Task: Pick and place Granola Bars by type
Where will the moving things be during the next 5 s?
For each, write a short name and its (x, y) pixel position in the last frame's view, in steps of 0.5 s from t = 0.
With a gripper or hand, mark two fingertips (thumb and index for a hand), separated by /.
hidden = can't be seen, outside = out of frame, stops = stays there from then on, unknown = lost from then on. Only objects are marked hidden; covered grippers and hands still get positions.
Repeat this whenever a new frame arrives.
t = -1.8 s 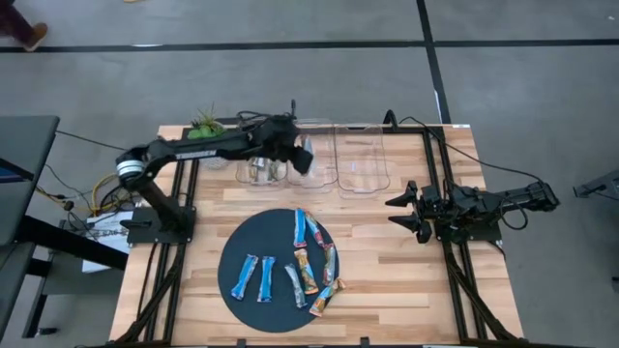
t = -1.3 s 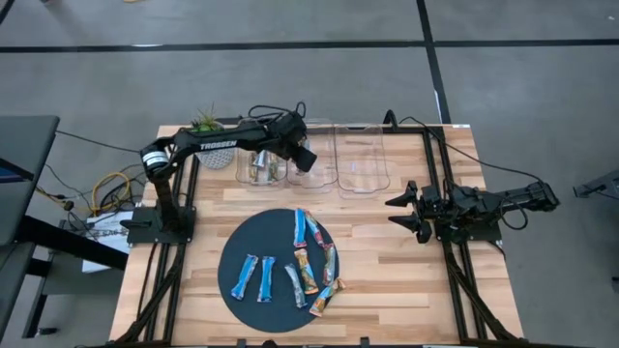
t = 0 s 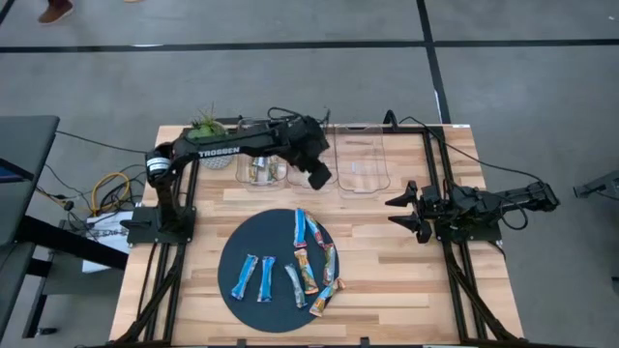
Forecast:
pink and blue granola bar: (314, 229) (314, 229) (314, 229) hidden hidden hidden hidden hidden (323, 213) hidden (312, 153)
robot's left gripper: (326, 170)/(331, 176) (329, 212)/(326, 223) (321, 214)/(313, 221) (325, 229)/(316, 235) (317, 232)/(308, 238) (318, 224)/(309, 230) (314, 231)/(313, 232) (321, 226)/(320, 227) (326, 203)/(325, 205) (323, 162)/(323, 164) (315, 146)/(316, 148)

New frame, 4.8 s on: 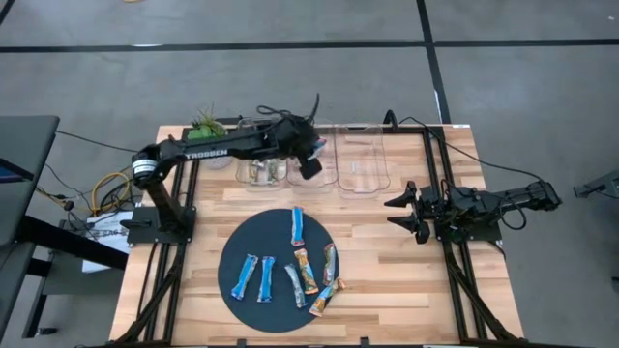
pink and blue granola bar: (312, 149) (312, 161) (311, 167) (312, 170) (312, 171) hidden (312, 171) stops
robot's left gripper: (315, 145)/(316, 147) (318, 157)/(319, 159) (314, 161)/(316, 163) (318, 156)/(322, 163) (332, 160)/(332, 168) (312, 205)/(307, 211) (296, 225)/(289, 228) (299, 228)/(293, 230) (303, 228)/(296, 230) stops

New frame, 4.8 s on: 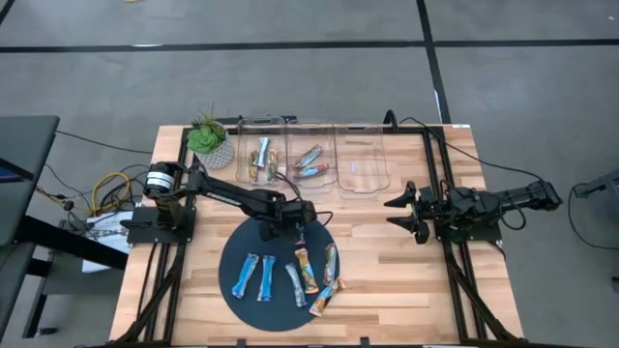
blue granola bar with red ends: (299, 225) (300, 223) (310, 213) (319, 182) (310, 152) (298, 132) (300, 140) hidden (302, 150) hidden hidden
robot's left gripper: (303, 224)/(293, 229) (301, 225)/(296, 228) (310, 215)/(309, 217) (332, 186)/(332, 188) (321, 139)/(322, 141) (300, 126)/(302, 127) (303, 140)/(304, 142) (300, 147)/(301, 149) (297, 147)/(301, 152) (299, 135)/(306, 142) (323, 158)/(325, 169)

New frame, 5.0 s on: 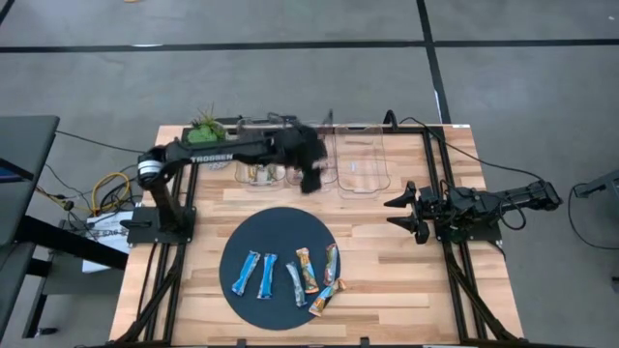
orange granola bar: (308, 270) (308, 270) (308, 270) (308, 270) (308, 267) (309, 266) hidden hidden hidden hidden (271, 138)
robot's left gripper: (323, 158)/(325, 169) (309, 224)/(301, 234) (304, 268)/(293, 274) (313, 270)/(302, 275) (314, 268)/(304, 272) (312, 268)/(304, 272) (314, 266)/(314, 267) (328, 248)/(328, 248) (320, 212)/(320, 212) (309, 166)/(309, 166) (286, 142)/(286, 142)

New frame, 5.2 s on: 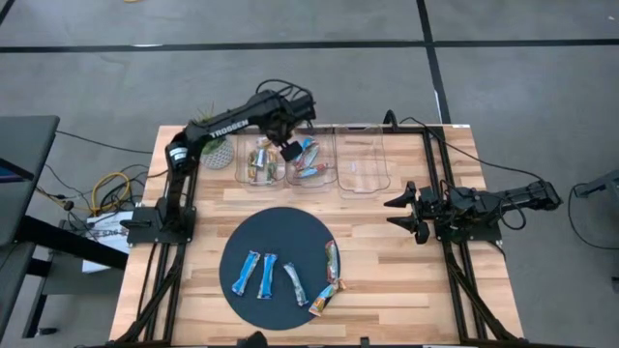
orange granola bar: (271, 138) (265, 141) (263, 150) (262, 156) stops
human hand: outside (288, 346)/(275, 337) (285, 346)/(268, 327) (282, 345)/(264, 322) (279, 346)/(260, 323) outside outside outside outside outside outside
robot's left gripper: (278, 138)/(278, 138) (265, 138)/(265, 138) (261, 147)/(261, 147) (266, 155)/(266, 155) (265, 150)/(272, 154) (268, 142)/(274, 148) (268, 186)/(271, 195) (264, 230)/(260, 240) (268, 254)/(264, 264) (257, 261)/(263, 267) (245, 268)/(254, 271)

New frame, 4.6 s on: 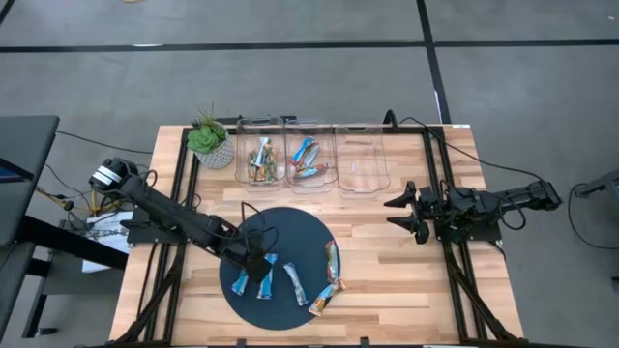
bright blue granola bar: (246, 273) (246, 273) (246, 273) (246, 273) (247, 273) (252, 273) (263, 260) (282, 225) (302, 191) (321, 166) (341, 155)
robot's left gripper: (254, 262)/(261, 268) (245, 271)/(254, 274) (240, 273)/(249, 276) (240, 269)/(250, 274) (242, 271)/(252, 276) (246, 272)/(250, 274) (264, 265)/(267, 266) (298, 223)/(301, 223) (314, 181)/(316, 182) (321, 159)/(323, 160) (348, 147)/(350, 149)

